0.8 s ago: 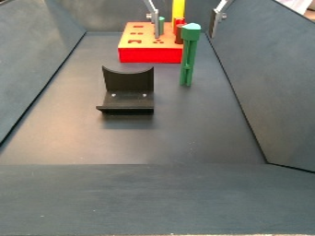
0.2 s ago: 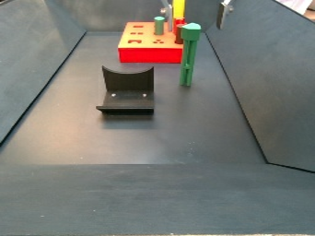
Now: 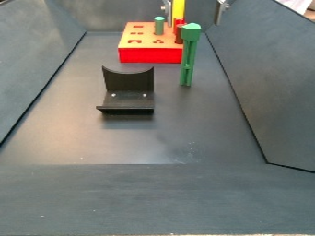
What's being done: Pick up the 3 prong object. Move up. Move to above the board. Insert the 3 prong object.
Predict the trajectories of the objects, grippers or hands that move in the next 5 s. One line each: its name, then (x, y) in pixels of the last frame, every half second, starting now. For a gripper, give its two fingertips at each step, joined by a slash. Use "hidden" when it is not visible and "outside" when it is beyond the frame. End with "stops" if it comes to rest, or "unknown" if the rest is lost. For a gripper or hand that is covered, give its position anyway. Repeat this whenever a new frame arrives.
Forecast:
green three-prong peg: (188, 54) (188, 54) (188, 54) (188, 54) (189, 54) (194, 43) (200, 30) (222, 16) (225, 6) (208, 3) hidden
gripper: (172, 25)/(213, 24) (172, 32)/(209, 31) (173, 38)/(208, 37) (181, 36)/(197, 36) (182, 36)/(197, 36) (182, 24)/(199, 24) (191, 9)/(208, 8) outside outside outside outside

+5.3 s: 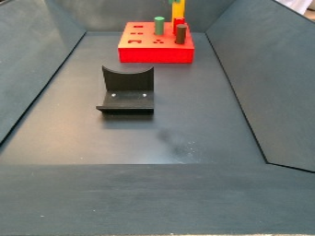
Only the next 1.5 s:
green three-prong peg: (174, 1) (163, 6) (161, 14) (159, 14)

